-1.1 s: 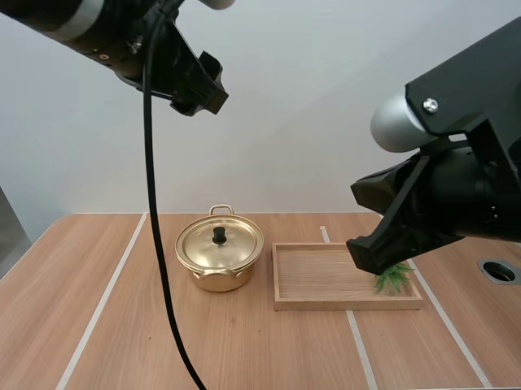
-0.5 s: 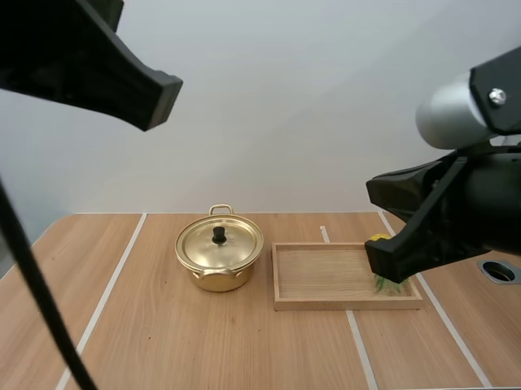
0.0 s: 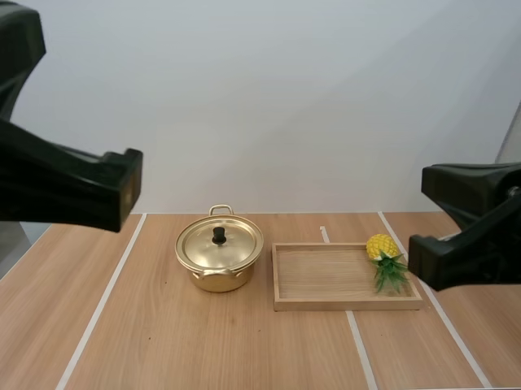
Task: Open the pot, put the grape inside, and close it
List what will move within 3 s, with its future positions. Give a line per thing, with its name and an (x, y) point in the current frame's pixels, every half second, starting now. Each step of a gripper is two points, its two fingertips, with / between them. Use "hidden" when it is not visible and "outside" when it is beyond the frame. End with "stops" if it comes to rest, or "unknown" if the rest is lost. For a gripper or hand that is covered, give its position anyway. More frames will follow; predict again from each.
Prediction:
robot's left gripper: (43, 35)/(43, 35) (54, 121)/(54, 121) (98, 176)/(99, 176) (120, 200)/(120, 200) (144, 237)/(144, 237) (147, 278)/(147, 278) (148, 279)/(148, 279)
robot's right gripper: (414, 186)/(414, 186) (425, 134)/(425, 134) (430, 155)/(430, 155) (398, 216)/(398, 216) (378, 264)/(378, 264) (374, 289)/(374, 289) (374, 289)/(374, 289)

